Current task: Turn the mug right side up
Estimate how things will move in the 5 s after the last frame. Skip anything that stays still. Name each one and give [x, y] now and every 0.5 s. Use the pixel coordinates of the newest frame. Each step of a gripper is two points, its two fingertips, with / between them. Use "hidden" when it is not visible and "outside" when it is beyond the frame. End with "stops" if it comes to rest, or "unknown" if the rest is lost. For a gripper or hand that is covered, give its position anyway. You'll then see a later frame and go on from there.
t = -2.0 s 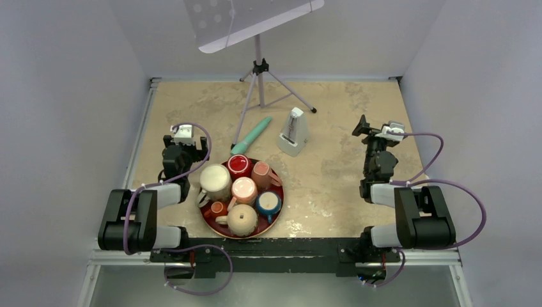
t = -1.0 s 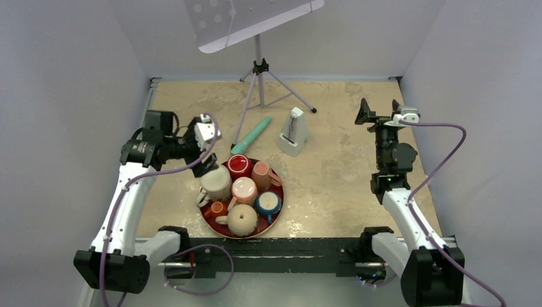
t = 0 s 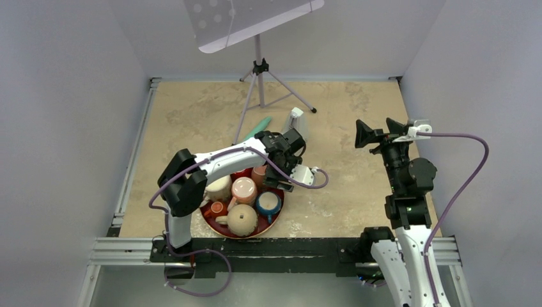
salmon flowered mug: [263, 176] [263, 175] [262, 173] [262, 160] [272, 153] [283, 142] [296, 135] [322, 135] [367, 130] [377, 125] [377, 124]
robot's left gripper: [280, 170]/[274, 186] [273, 175]/[271, 182] [275, 171]/[274, 174] [274, 152]/[275, 154] [284, 142]/[286, 143] [296, 130]/[297, 130] [303, 121]/[306, 121] [282, 111]/[296, 123] [268, 147]/[267, 168] [265, 178]/[254, 197] [272, 209]/[258, 218]
robot's right gripper: [358, 119]/[386, 117] [357, 123]/[384, 123] [356, 125]/[383, 126] [336, 130]/[357, 127] [310, 150]/[323, 146] [295, 157]/[301, 153] [298, 140]/[298, 140] [329, 136]/[330, 136] [371, 127]/[372, 127] [361, 122]/[379, 125] [368, 100]/[393, 105]

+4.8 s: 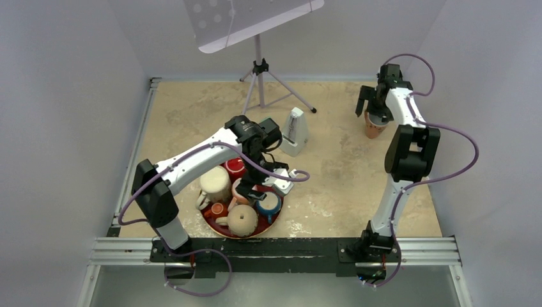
blue mug: [268, 204] hidden hidden hidden [271, 170] [281, 162] [292, 152] [315, 150] [341, 138] [348, 130] [349, 126]
robot's left gripper: [269, 186]/[254, 204] [276, 221]/[261, 227] [276, 218]/[265, 222] [275, 212]/[273, 212] [291, 172]/[290, 174] [294, 146]/[295, 146] [307, 138]/[308, 138] [296, 133]/[311, 136] [279, 123]/[294, 138] [258, 161]/[258, 182] [251, 157]/[249, 179]
robot's right gripper: [360, 116]/[383, 120] [366, 101]/[392, 107] [359, 121]/[384, 126] [359, 122]/[384, 126] [338, 145]/[357, 151] [301, 168]/[309, 170] [290, 154]/[291, 155] [293, 146]/[294, 147] [331, 139]/[333, 140] [339, 127]/[341, 127] [336, 125]/[343, 126]

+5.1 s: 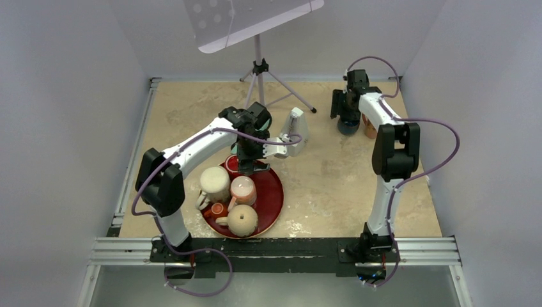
red mug: [239, 166] [239, 166] [236, 165] [249, 162] [261, 151] [282, 135] [301, 131] [341, 124] [331, 125] [326, 127] [327, 125]
robot's left gripper: [250, 153]/[249, 174] [253, 155]/[254, 169] [251, 165]/[251, 167] [263, 157]/[264, 159] [274, 131]/[276, 133] [290, 117]/[292, 118] [277, 108]/[292, 116] [255, 109]/[265, 127] [241, 142]/[246, 159] [241, 146]/[246, 165] [232, 172]/[239, 188]
robot's right gripper: [332, 117]/[347, 119] [341, 102]/[357, 104] [342, 106]/[359, 108] [329, 110]/[346, 110] [289, 150]/[300, 143] [281, 146]/[281, 142] [293, 130]/[294, 130] [330, 124]/[332, 123] [318, 127]/[320, 127] [315, 129]/[320, 129] [320, 114]/[333, 114]

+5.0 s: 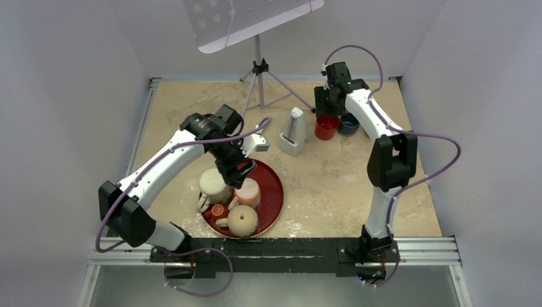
large cream mug with green inside: [215, 183] [215, 183] [222, 182] [233, 171] [243, 158] [260, 133] [276, 121] [302, 116] [361, 127] [404, 140] [411, 142]
robot's left gripper: [234, 172]/[241, 187] [191, 181]/[206, 200] [198, 191]/[205, 201] [217, 185]/[219, 187] [226, 172]/[229, 174] [247, 146]/[249, 147] [262, 149]/[265, 150] [270, 143]/[276, 145] [248, 135]/[264, 145] [236, 131]/[253, 146] [235, 133]/[252, 149]
robot's right gripper: [318, 116]/[332, 115] [325, 126]/[339, 126] [323, 123]/[337, 122] [324, 130]/[338, 130] [316, 133]/[330, 132] [289, 149]/[299, 146] [280, 135]/[281, 131] [285, 126]/[285, 126] [318, 125]/[320, 126] [399, 137]/[401, 138] [402, 131]/[404, 132]

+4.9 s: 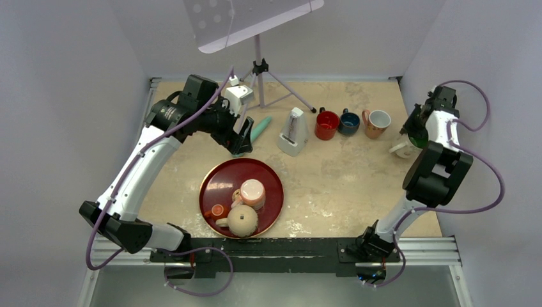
light pink mug: [252, 194] [252, 194] [252, 194] [254, 194] [259, 181] [265, 162] [273, 137] [281, 113] [292, 108] [308, 105] [317, 128]
robot's left gripper: [235, 133]/[252, 149] [235, 135]/[252, 151] [234, 172]/[247, 188] [236, 183]/[245, 199] [242, 165]/[251, 182] [245, 173]/[250, 186] [246, 178]/[247, 181] [265, 139]/[266, 141] [283, 137]/[284, 138] [280, 136]/[288, 148] [237, 151]/[249, 170]
robot's right gripper: [403, 132]/[404, 133] [400, 131]/[402, 132] [396, 117]/[418, 128] [382, 110]/[406, 118] [382, 110]/[406, 119] [378, 116]/[402, 124] [375, 118]/[398, 126] [324, 127]/[340, 122] [304, 138]/[305, 127] [304, 112]/[304, 112] [319, 139]/[321, 140]

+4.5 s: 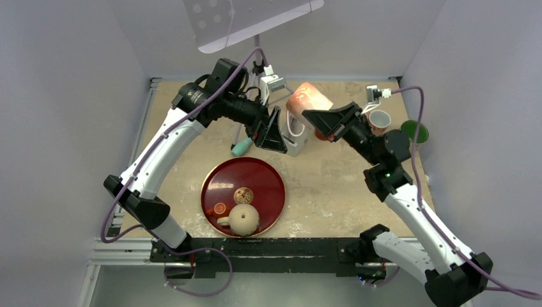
light pink mug: [309, 105] [317, 130] [325, 154] [322, 153] stops
small orange cup: [220, 209] [220, 209] [220, 209] [220, 209] [234, 201] [246, 193] [257, 178] [271, 142] [282, 131] [301, 127] [356, 132]
robot's left gripper: [278, 136]/[287, 149] [235, 153]/[247, 172] [210, 181]/[220, 197] [204, 201]/[207, 215] [214, 203]/[215, 214] [232, 190]/[234, 195] [241, 193]/[241, 193] [256, 162]/[256, 162] [273, 146]/[273, 146] [275, 140]/[282, 151] [238, 170]/[242, 188]
robot's right gripper: [305, 110]/[305, 110] [319, 143]/[321, 143] [316, 159]/[318, 159] [308, 152]/[318, 151] [309, 140]/[322, 139] [311, 141]/[325, 141] [315, 142]/[329, 142] [298, 136]/[319, 134] [288, 133]/[292, 129] [284, 121]/[284, 121] [347, 133]/[349, 134]

